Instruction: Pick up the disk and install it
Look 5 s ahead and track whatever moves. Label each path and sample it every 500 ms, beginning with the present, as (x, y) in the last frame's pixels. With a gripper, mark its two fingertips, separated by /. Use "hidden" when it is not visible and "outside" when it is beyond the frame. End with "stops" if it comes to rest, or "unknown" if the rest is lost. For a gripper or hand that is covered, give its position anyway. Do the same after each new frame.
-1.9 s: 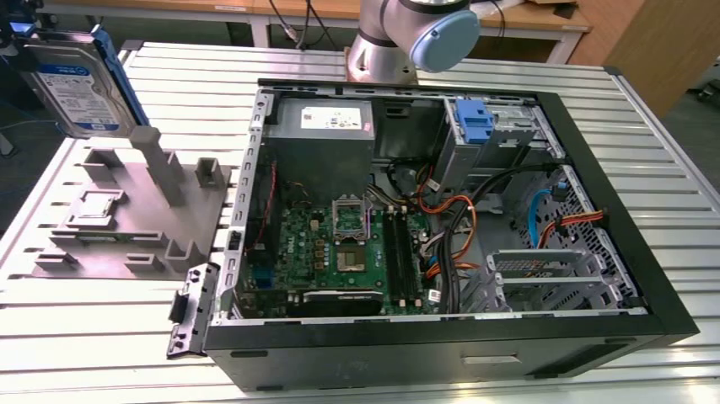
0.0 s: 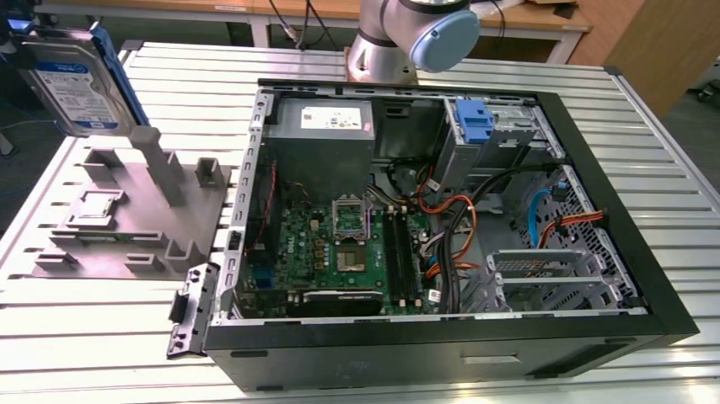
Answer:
hard disk in blue caddy: (79, 82) (78, 80) (77, 78) (75, 76) (75, 75) (74, 73) (73, 72) (72, 71) stops
gripper: (39, 52)/(26, 66) (37, 50)/(25, 64) (36, 48)/(23, 62) (34, 45)/(21, 59) (33, 44)/(20, 58) (32, 42)/(19, 56) (31, 40)/(18, 54) stops

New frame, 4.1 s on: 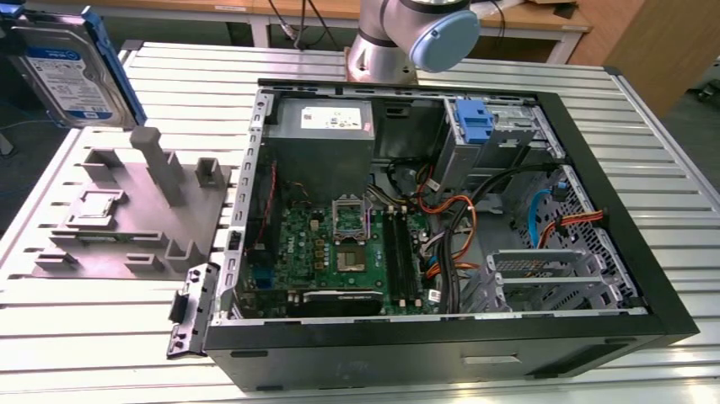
gripper: (30, 38)/(17, 52) (29, 37)/(16, 51) (28, 35)/(14, 48) (26, 33)/(13, 47) (26, 31)/(12, 45) (24, 30)/(11, 44) (24, 29)/(10, 43) (23, 28)/(9, 42) stops

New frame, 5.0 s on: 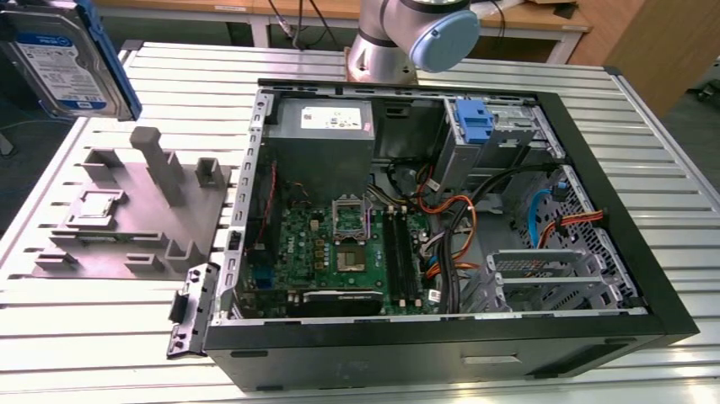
hard disk in blue caddy: (64, 57) (63, 56) (61, 54) (61, 53) (59, 49) (58, 46) (57, 43) (55, 39) stops
gripper: (21, 24)/(7, 38) (20, 23)/(6, 37) (19, 22)/(5, 35) (18, 20)/(4, 34) (16, 17)/(2, 31) (12, 11)/outside (9, 6)/outside (8, 6)/outside (8, 6)/outside (7, 5)/outside (5, 1)/outside

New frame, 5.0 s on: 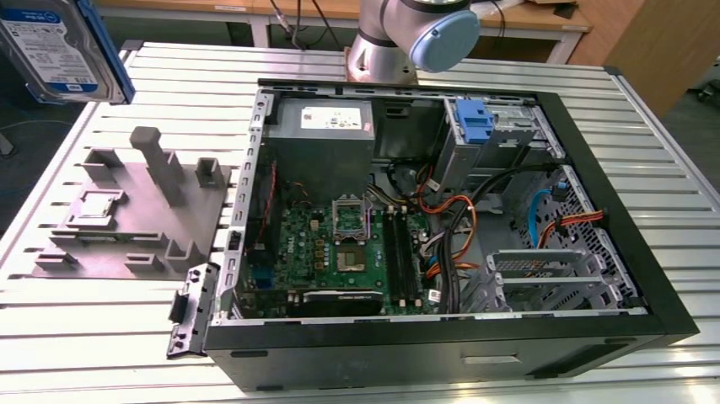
hard disk in blue caddy: (52, 35) (50, 31) (48, 28) (47, 25) (45, 21) (43, 19) (41, 14) (39, 10) (37, 7) (35, 4) (33, 2)
gripper: (5, 1)/outside outside outside outside outside outside outside outside outside outside outside

